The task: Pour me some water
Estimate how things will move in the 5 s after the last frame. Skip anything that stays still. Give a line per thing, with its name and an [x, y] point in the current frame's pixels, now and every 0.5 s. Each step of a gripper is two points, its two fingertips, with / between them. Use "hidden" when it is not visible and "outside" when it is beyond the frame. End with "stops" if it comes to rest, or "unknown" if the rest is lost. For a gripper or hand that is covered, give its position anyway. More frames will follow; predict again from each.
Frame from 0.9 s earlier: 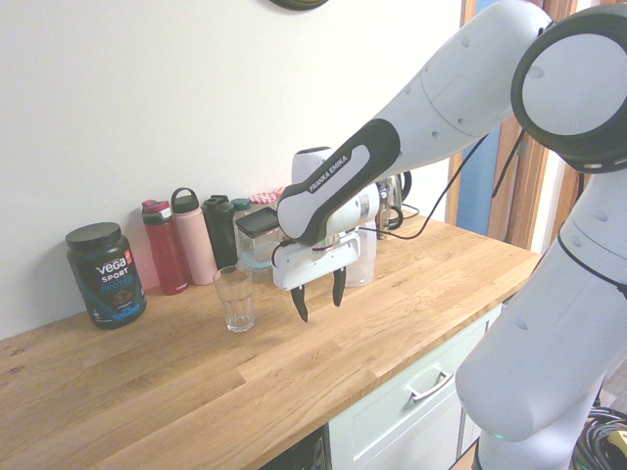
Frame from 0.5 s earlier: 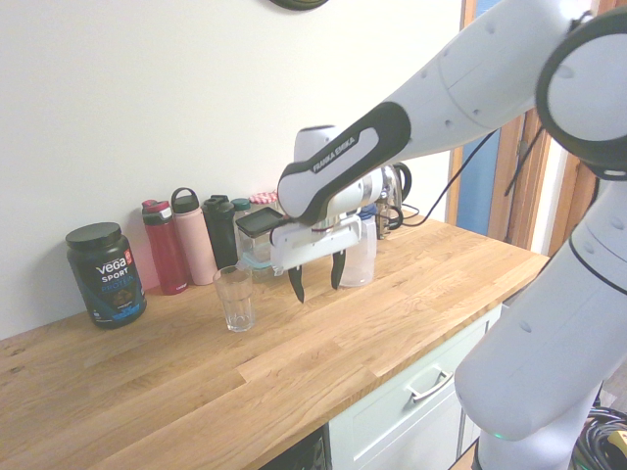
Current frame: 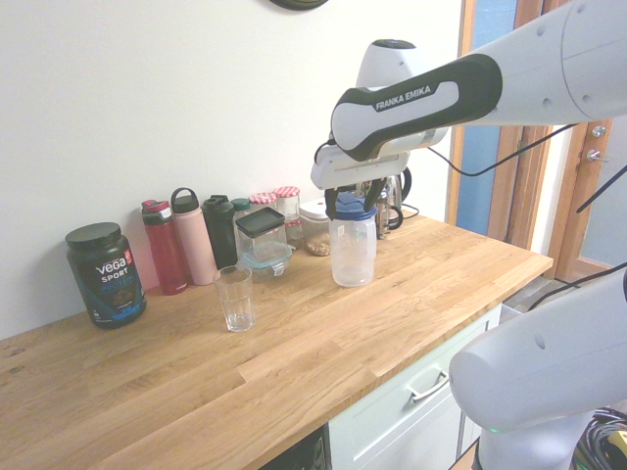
clear pitcher with blue lid: [352, 239] [352, 239] [352, 239] [352, 239] [350, 238] [349, 237] [352, 230] [339, 228] [302, 240] [291, 248] [287, 246]
robot gripper: [332, 219]/[366, 211] [348, 233]/[380, 226] [355, 244]/[386, 236] [353, 245]/[380, 238] [355, 244]/[374, 239] [358, 243]/[368, 239] [364, 231]/[371, 228] [352, 222]/[359, 218] [316, 225]/[322, 220] [303, 230]/[307, 225] [295, 228]/[299, 224]

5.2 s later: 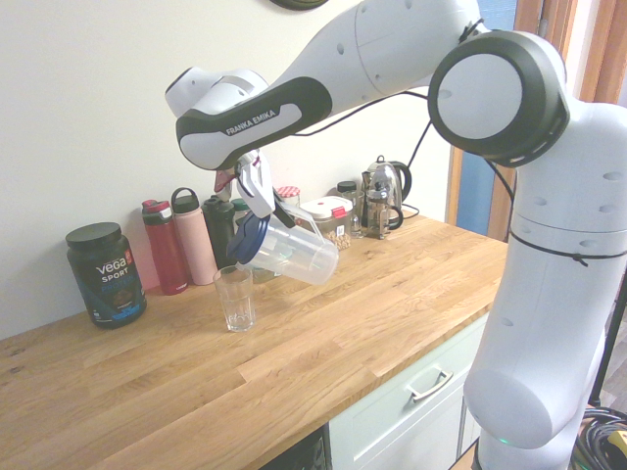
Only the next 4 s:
clear pitcher with blue lid: [284, 245] [286, 244] [283, 243] [285, 235] [306, 213] [327, 206] [347, 216] [349, 226] [351, 238]
robot gripper: [291, 227]/[295, 222] [289, 226]/[293, 221] [284, 224]/[288, 219] [289, 215]/[294, 210] [317, 194]/[323, 189] [341, 193]/[347, 189] [359, 215]/[366, 211] [362, 227]/[368, 224] [363, 239]/[370, 235]

